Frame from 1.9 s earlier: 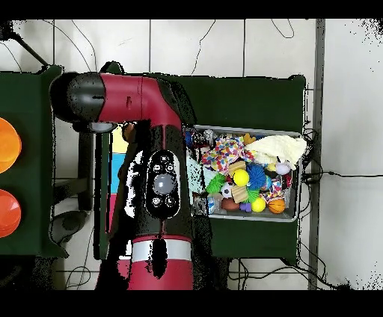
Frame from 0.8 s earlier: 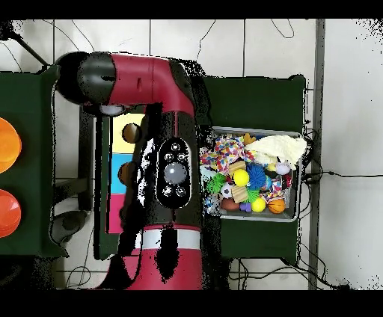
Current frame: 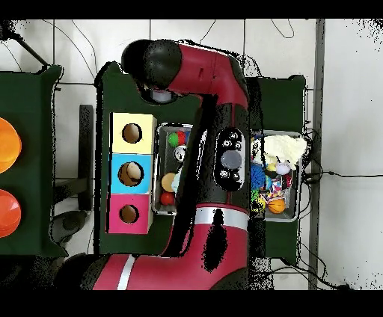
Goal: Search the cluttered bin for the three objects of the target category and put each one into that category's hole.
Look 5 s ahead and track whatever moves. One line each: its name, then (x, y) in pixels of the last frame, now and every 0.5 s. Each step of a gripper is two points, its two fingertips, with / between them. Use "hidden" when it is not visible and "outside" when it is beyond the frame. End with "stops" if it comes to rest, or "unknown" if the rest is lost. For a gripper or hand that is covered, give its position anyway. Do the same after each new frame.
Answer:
gripper: (160, 88)/(174, 89) (163, 87)/(177, 88) (165, 87)/(179, 87) (182, 80)/(196, 81) (203, 75)/(217, 76) (202, 74)/(215, 75) (201, 74)/(214, 75) (199, 74)/(213, 75) (198, 68)/(213, 69) (198, 62)/(214, 63) (190, 64)/(206, 65)

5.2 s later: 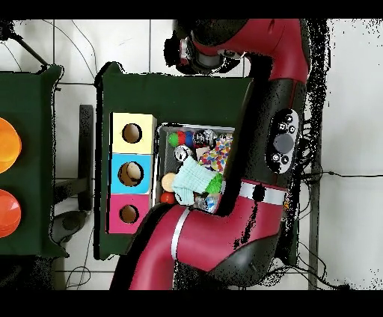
gripper: (187, 64)/(202, 65) (181, 61)/(196, 62) (184, 55)/(198, 56) (181, 52)/(195, 54) (177, 50)/(192, 52) (180, 49)/(195, 51) (182, 50)/(197, 52) (189, 64)/(204, 64) (192, 72)/(207, 71) (199, 67)/(215, 68) (208, 78)/(225, 80)

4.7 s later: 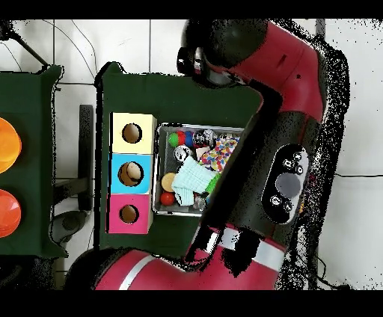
gripper: (204, 69)/(220, 71) (207, 84)/(223, 87) (205, 92)/(221, 95) (207, 97)/(222, 99) (216, 96)/(232, 98) (229, 98)/(244, 101) (237, 101)/(251, 103) (239, 101)/(253, 104) (240, 102)/(254, 104) (237, 100)/(251, 102) (236, 100)/(249, 102)

